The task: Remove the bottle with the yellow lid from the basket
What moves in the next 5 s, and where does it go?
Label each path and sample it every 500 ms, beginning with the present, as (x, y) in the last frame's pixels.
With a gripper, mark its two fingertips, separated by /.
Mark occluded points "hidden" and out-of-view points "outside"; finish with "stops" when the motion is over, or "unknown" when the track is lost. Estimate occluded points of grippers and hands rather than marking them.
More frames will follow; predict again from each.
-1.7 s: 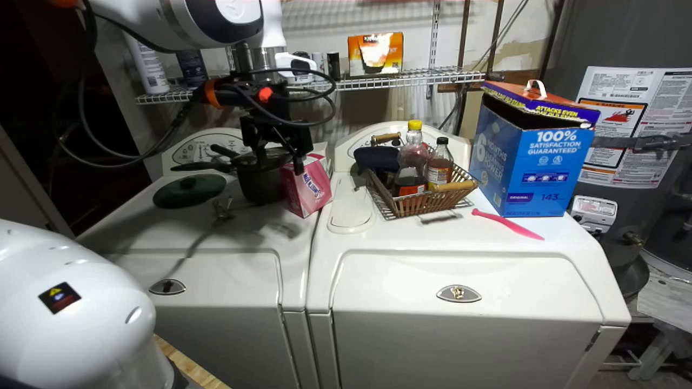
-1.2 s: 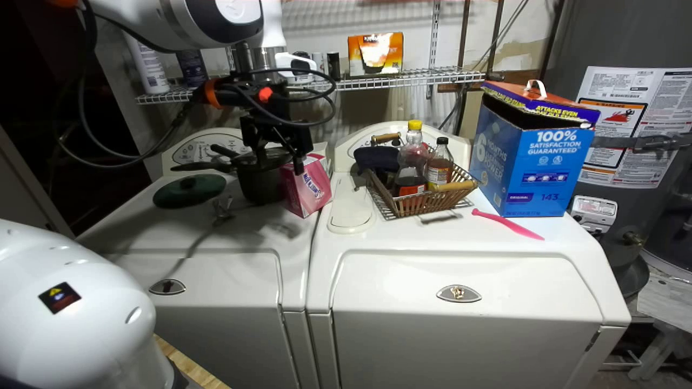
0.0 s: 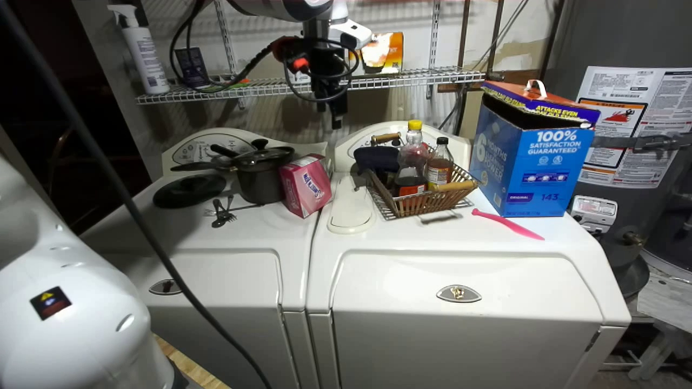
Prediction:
clear bottle with yellow lid: (411, 170) (411, 170) (411, 170) (411, 170) (411, 170) (411, 170) (411, 170) (410, 169) (409, 160) (409, 119) (410, 81)
gripper: (337, 129)/(323, 114) (374, 121)/(366, 106) (404, 123)/(393, 110) (418, 122)/(407, 111) (421, 124)/(413, 116) (422, 127)/(413, 119) (421, 132)/(412, 124) (420, 133)/(416, 129) (419, 126)/(416, 122) (417, 87)/(415, 81) (421, 37)/(420, 30)

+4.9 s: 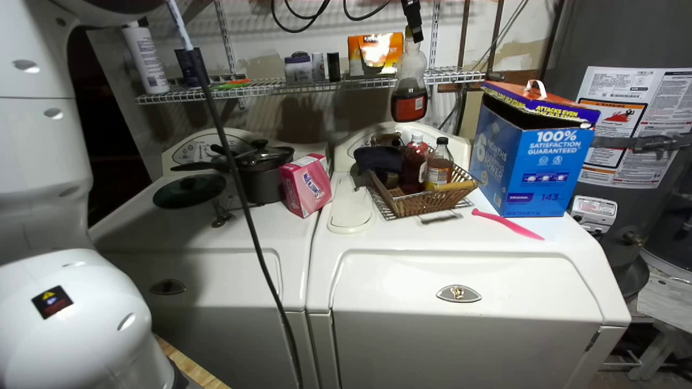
clear bottle with yellow lid: (410, 84) (411, 78) (413, 92) (411, 96) (430, 104) (444, 108) (454, 119) (461, 130) (462, 139) (466, 143) (469, 145)
gripper: (420, 42)/(419, 35) (421, 34)/(420, 26) (419, 53)/(421, 46) (412, 57)/(420, 50) (426, 67)/(438, 60) (434, 78)/(447, 70) (445, 91)/(459, 84) (445, 104)/(458, 97) (445, 116)/(458, 109) (442, 109)/(470, 93) (443, 93)/(473, 72)

